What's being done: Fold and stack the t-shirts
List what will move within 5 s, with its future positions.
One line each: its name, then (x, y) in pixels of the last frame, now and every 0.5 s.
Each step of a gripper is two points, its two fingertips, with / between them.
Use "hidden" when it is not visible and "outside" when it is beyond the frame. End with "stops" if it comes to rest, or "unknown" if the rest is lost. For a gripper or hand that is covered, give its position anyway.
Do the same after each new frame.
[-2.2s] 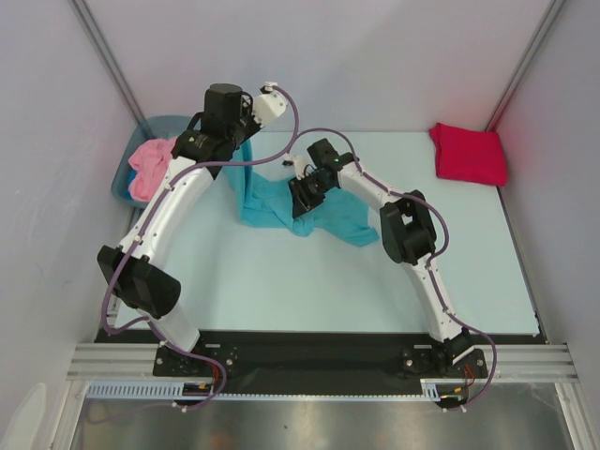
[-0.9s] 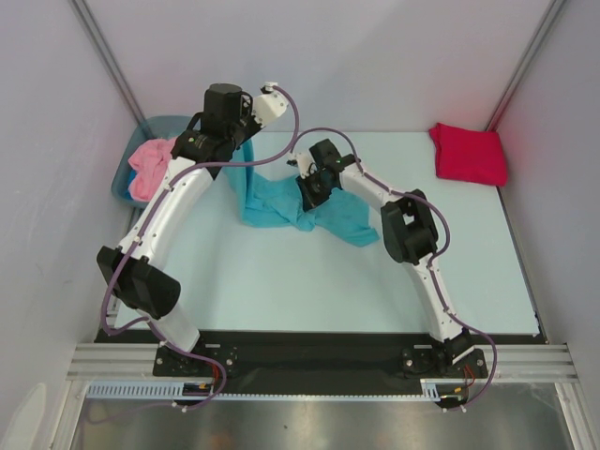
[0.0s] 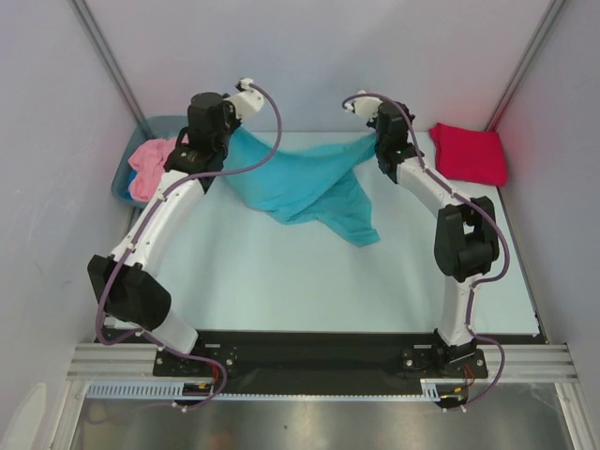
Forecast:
teal t-shirt: (307, 183) (312, 133) (300, 183) (304, 188) (303, 188) (290, 189) (307, 234) (325, 265) (327, 261) (326, 262) (321, 255)
robot's left gripper: (209, 111)/(209, 111) (154, 76)/(154, 76) (197, 132)/(197, 132) (222, 192)/(222, 192) (162, 113)/(162, 113) (68, 90)/(68, 90) (133, 145)/(133, 145) (221, 180)/(221, 180) (235, 185)/(235, 185) (237, 190)/(237, 190) (236, 163)/(236, 163)
robot's right gripper: (406, 108)/(406, 108) (472, 47)/(472, 47) (429, 123)/(429, 123) (410, 177)/(410, 177) (448, 103)/(448, 103) (528, 70)/(528, 70) (504, 119)/(504, 119) (426, 154)/(426, 154) (402, 150)/(402, 150) (393, 157)/(393, 157) (392, 155)/(392, 155)

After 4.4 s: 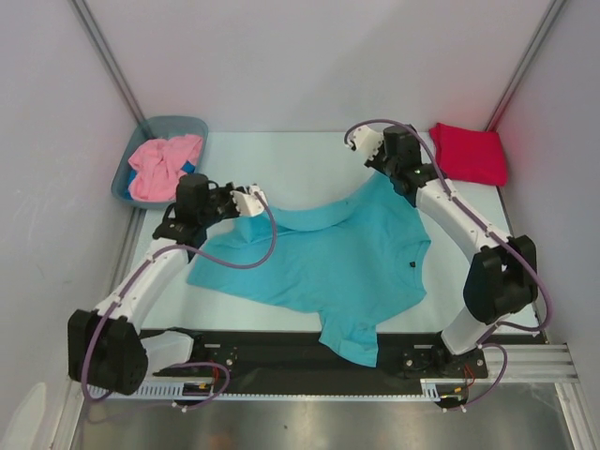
teal t-shirt: (327, 262) (322, 256) (319, 248) (318, 234) (317, 223) stops
robot's left gripper: (237, 191)/(237, 191) (235, 168)/(235, 168) (243, 143)/(243, 143) (233, 131)/(233, 131) (217, 124)/(219, 143) (205, 123)/(219, 145) (238, 190)/(247, 218) (239, 180)/(250, 208) (239, 178)/(251, 206) (240, 172)/(252, 201) (241, 170)/(252, 199)
robot's right gripper: (393, 156)/(393, 156) (392, 156)/(392, 156) (390, 146)/(390, 146) (394, 133)/(394, 133) (390, 134)/(404, 118) (395, 136)/(395, 136) (386, 216)/(386, 216) (390, 235)/(390, 235) (399, 254)/(399, 254) (406, 259)/(406, 259) (400, 252)/(400, 252)

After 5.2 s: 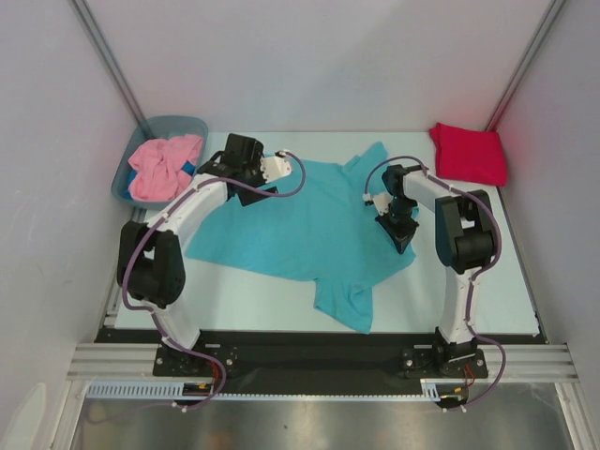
teal t-shirt: (316, 225) (319, 225) (328, 227) (331, 227) (335, 228) (335, 228) (335, 228) (335, 228) (333, 227) (329, 225) (325, 223)
robot's left gripper: (242, 165)/(253, 194) (240, 158)/(251, 187) (241, 151)/(252, 181) (251, 155)/(261, 183) (268, 128)/(281, 147) (270, 151)/(270, 151) (260, 176)/(260, 176) (252, 175)/(252, 175) (241, 174)/(241, 174) (234, 175)/(234, 175) (220, 172)/(225, 176)
robot's right gripper: (401, 252)/(401, 252) (409, 252)/(409, 252) (426, 252)/(426, 252) (418, 224)/(432, 219) (400, 202)/(410, 195) (420, 171)/(432, 162) (416, 172)/(427, 161) (411, 173)/(422, 162) (410, 177)/(420, 166) (411, 180)/(421, 170) (414, 189)/(424, 179)

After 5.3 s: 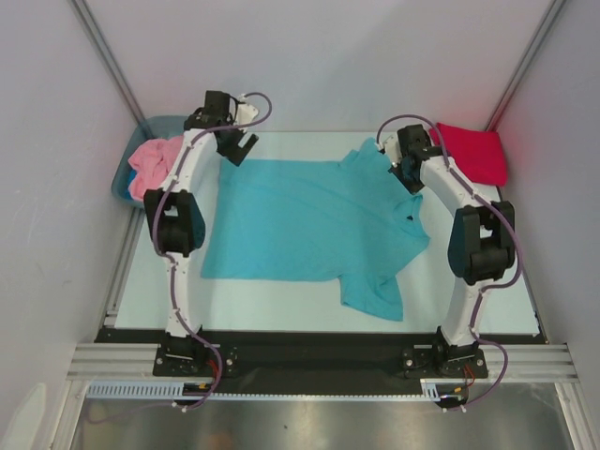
robot's left gripper: (218, 144)/(241, 161) (236, 185)/(254, 204) (234, 185)/(252, 204) (232, 182)/(249, 202) (231, 182)/(248, 203) (228, 180)/(241, 208) (224, 204)/(229, 235) (222, 222)/(224, 253) (217, 248)/(226, 274) (202, 266)/(219, 279) (204, 257)/(223, 257)
robot's right gripper: (417, 189)/(417, 189) (404, 180)/(404, 180) (399, 176)/(399, 176) (407, 171)/(407, 171) (411, 169)/(419, 165) (386, 190)/(402, 174) (401, 264)/(408, 244) (404, 278)/(405, 257) (407, 274)/(408, 252) (404, 269)/(405, 247) (404, 266)/(405, 245)

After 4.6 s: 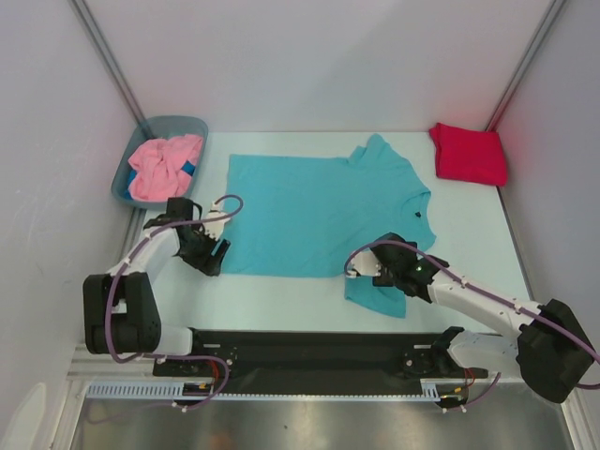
robot's left gripper: (201, 262)/(218, 273) (208, 260)/(226, 257) (216, 260)/(231, 255) (182, 256)/(202, 270) (193, 255)/(196, 281) (220, 251)/(215, 274) (219, 257)/(215, 275) (217, 263)/(215, 273) (216, 269)/(216, 269) (212, 238)/(212, 238) (208, 234)/(208, 234)
robot's right gripper: (404, 268)/(405, 247) (403, 265)/(405, 243) (402, 263)/(403, 241) (402, 263)/(403, 240) (402, 260)/(402, 237) (403, 260)/(404, 237) (405, 257)/(406, 234) (405, 255)/(406, 232) (406, 256)/(408, 233) (396, 273)/(403, 253) (385, 289)/(394, 267)

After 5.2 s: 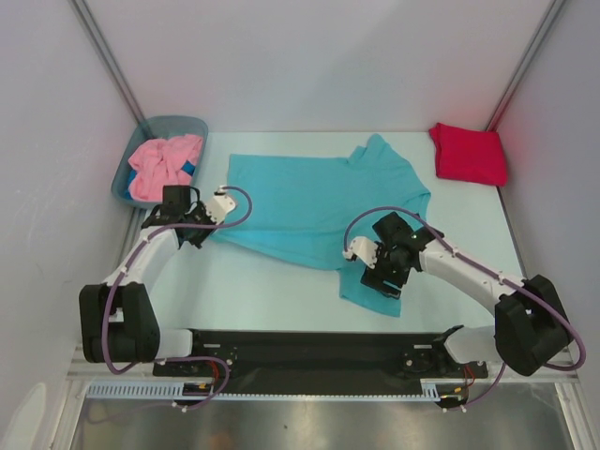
teal t-shirt: (330, 215) (330, 214) (330, 214) (329, 211) (329, 208) (327, 203) (326, 198) stops
robot's left gripper: (208, 234)/(208, 234) (211, 229)/(211, 229) (211, 226)/(211, 226) (212, 223)/(212, 223) (214, 225)/(214, 225) (214, 222)/(214, 222) (215, 220)/(215, 220) (217, 213)/(217, 213) (220, 217)/(220, 217) (222, 214)/(222, 214) (227, 214)/(227, 214)
robot's right gripper: (385, 295)/(391, 274) (397, 320)/(396, 293) (394, 304)/(393, 289) (398, 292)/(398, 292) (405, 268)/(405, 268) (422, 243)/(422, 243) (431, 230)/(431, 230) (431, 216)/(431, 216) (430, 217)/(430, 217) (434, 218)/(434, 218) (434, 220)/(434, 220)

